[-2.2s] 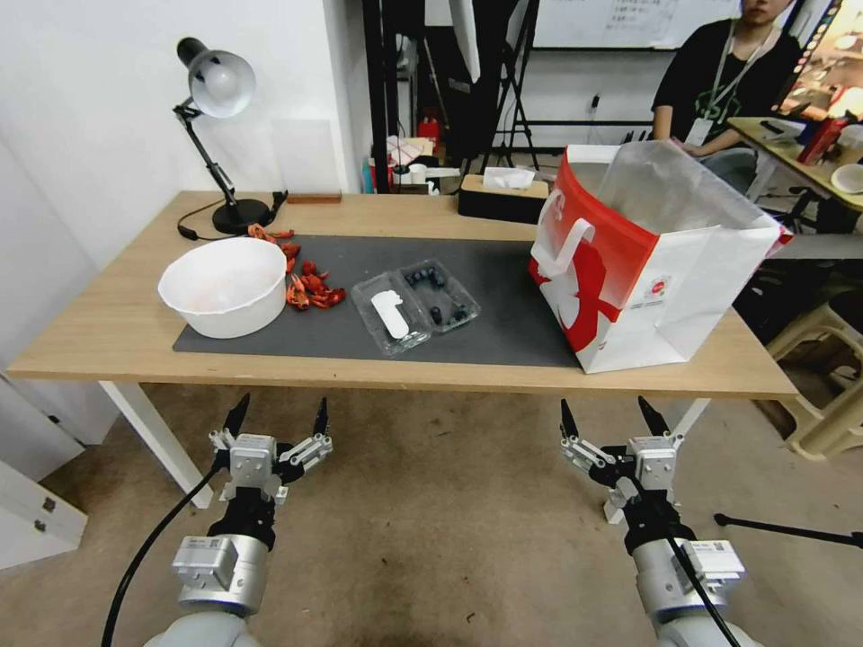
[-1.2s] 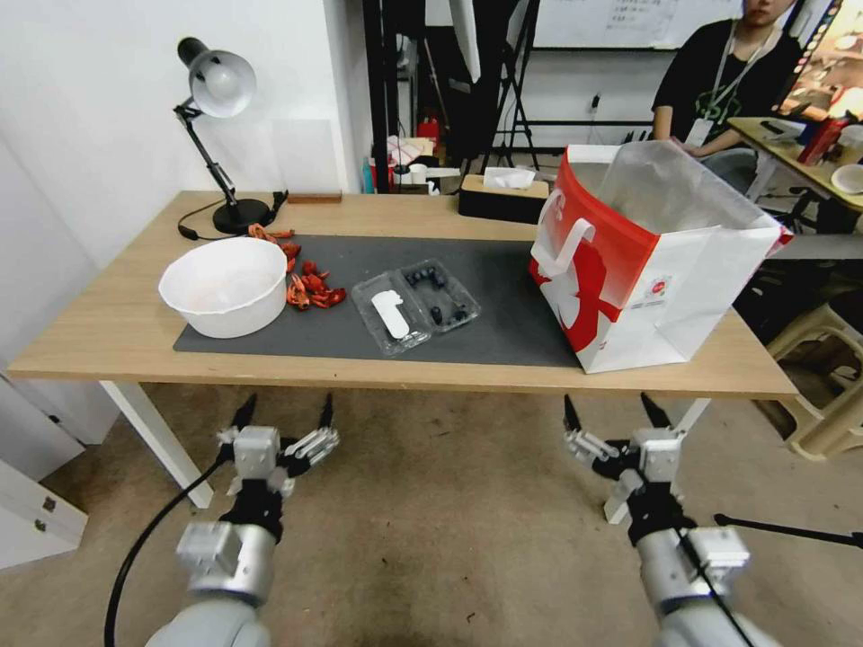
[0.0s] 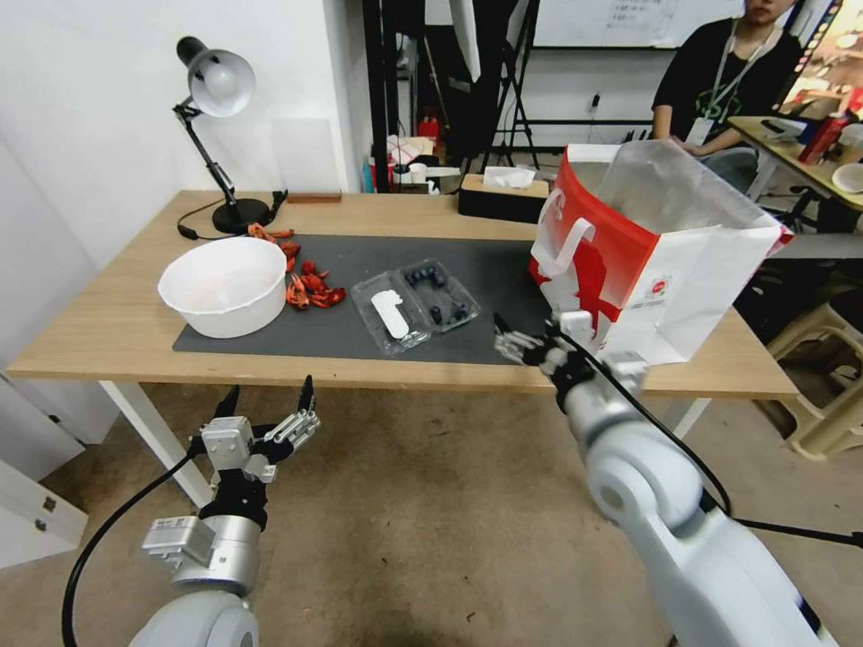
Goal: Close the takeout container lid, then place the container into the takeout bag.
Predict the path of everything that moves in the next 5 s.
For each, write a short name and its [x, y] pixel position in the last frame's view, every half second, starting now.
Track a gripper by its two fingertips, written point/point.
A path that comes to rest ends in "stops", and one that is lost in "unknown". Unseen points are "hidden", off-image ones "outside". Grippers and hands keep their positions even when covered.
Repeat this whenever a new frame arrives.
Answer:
robot's left gripper: [241, 388]/[310, 379] [234, 390]/[304, 381] [229, 391]/[299, 381] [229, 392]/[299, 382] [228, 392]/[297, 381] stops
robot's right gripper: [552, 309]/[493, 312] [511, 291]/[457, 295] [506, 296]/[454, 301] [513, 302]/[462, 304] [519, 306]/[467, 308] [521, 311]/[470, 312] [518, 317]/[466, 318] [515, 313]/[463, 313] [546, 256]/[479, 263] [619, 332]/[534, 345] [596, 400]/[517, 407]

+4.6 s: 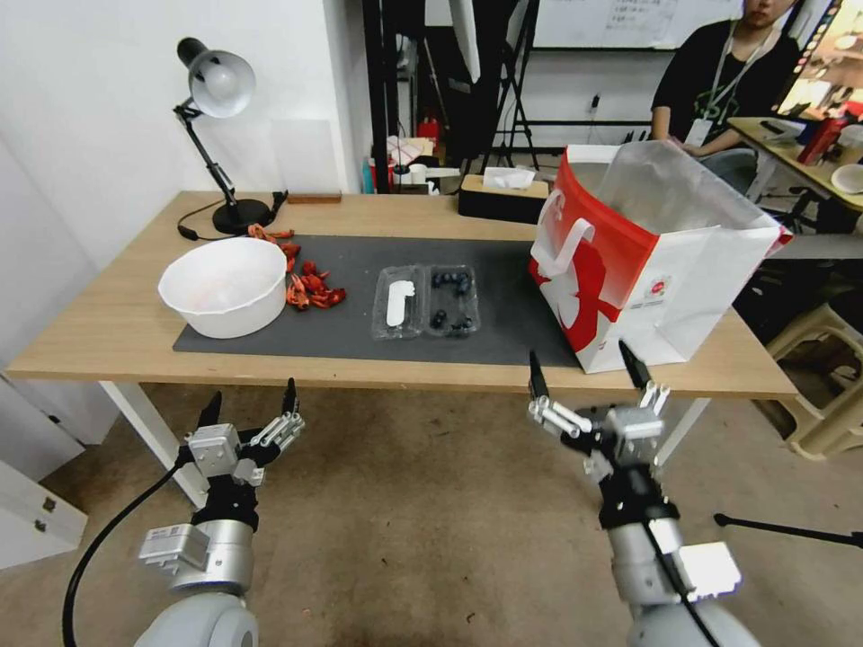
clear plastic takeout container: [426, 301] [426, 301] [426, 301] [426, 301] [426, 301] [426, 301] [425, 299] [423, 297] [434, 290] [448, 288] [448, 288]
robot's left gripper: [223, 394]/[292, 381] [222, 394]/[292, 381] [270, 370]/[332, 361] [354, 356]/[391, 335] [405, 354]/[421, 309] [414, 347]/[428, 299] [409, 342]/[423, 296] [399, 327]/[418, 286] [406, 302]/[439, 274] [422, 286]/[455, 258] [439, 282]/[454, 264]
robot's right gripper: [615, 358]/[531, 369] [595, 400]/[517, 407] [597, 394]/[519, 399] [600, 398]/[524, 402] [605, 403]/[528, 406] [612, 408]/[534, 410] stops

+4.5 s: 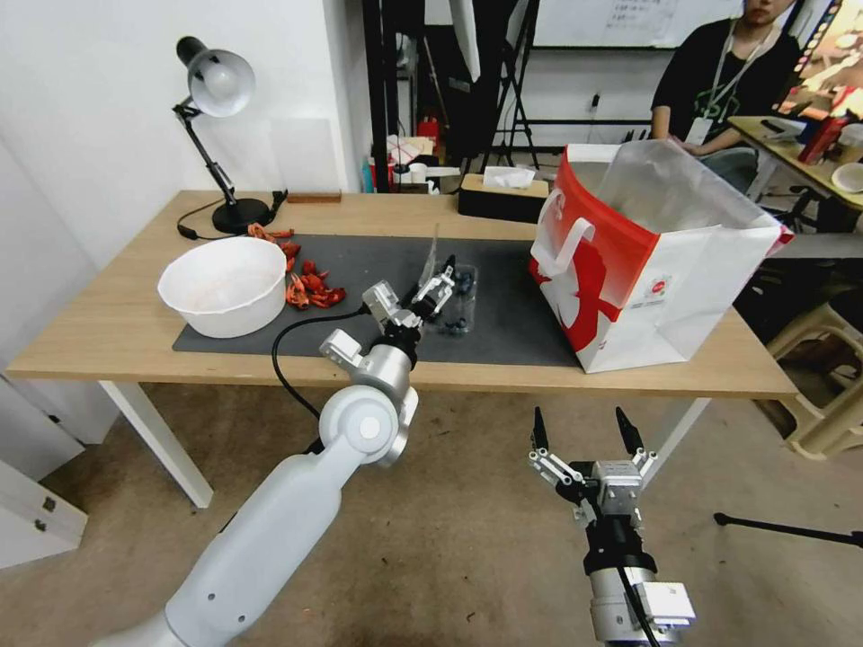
robot's left gripper: [422, 286]/[455, 258] [439, 282]/[454, 264] [448, 287]/[448, 286] [457, 308]/[457, 308] [452, 311]/[452, 311] [450, 312]/[451, 312] [450, 312]/[450, 312] [449, 312]/[449, 312] [447, 311]/[448, 311] [437, 303]/[437, 303] [357, 292]/[381, 290]
robot's right gripper: [616, 410]/[538, 410] [615, 411]/[537, 412] [613, 414]/[536, 415] [613, 412]/[536, 412] [601, 362]/[534, 354] [557, 328]/[508, 310] [521, 298]/[478, 275] [497, 301]/[458, 280] [475, 302]/[454, 291] [468, 298]/[468, 298] [466, 296]/[466, 296]

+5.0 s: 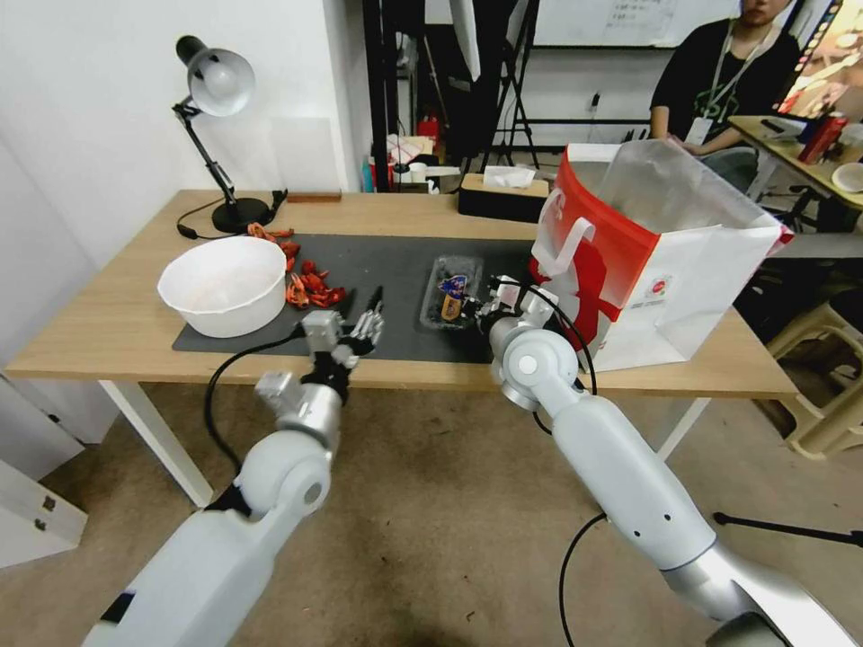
clear plastic takeout container: [452, 294] [452, 291] [452, 289] [472, 208] hidden hidden hidden hidden hidden hidden hidden
robot's left gripper: [357, 292]/[381, 290] [268, 331]/[329, 330] [251, 381]/[313, 379] [249, 377]/[311, 374] [251, 373]/[313, 370] [260, 367]/[321, 365] [259, 367]/[321, 365] [260, 371]/[321, 369] [258, 374]/[320, 370] stops
robot's right gripper: [466, 296]/[466, 296] [469, 294]/[468, 294] [467, 292]/[466, 292] [474, 222]/[474, 222] [621, 104]/[621, 104] [693, 161]/[687, 156] [708, 132]/[679, 103] [626, 136]/[575, 131] [584, 267]/[514, 292] [593, 363]/[524, 376] [595, 383]/[527, 389]

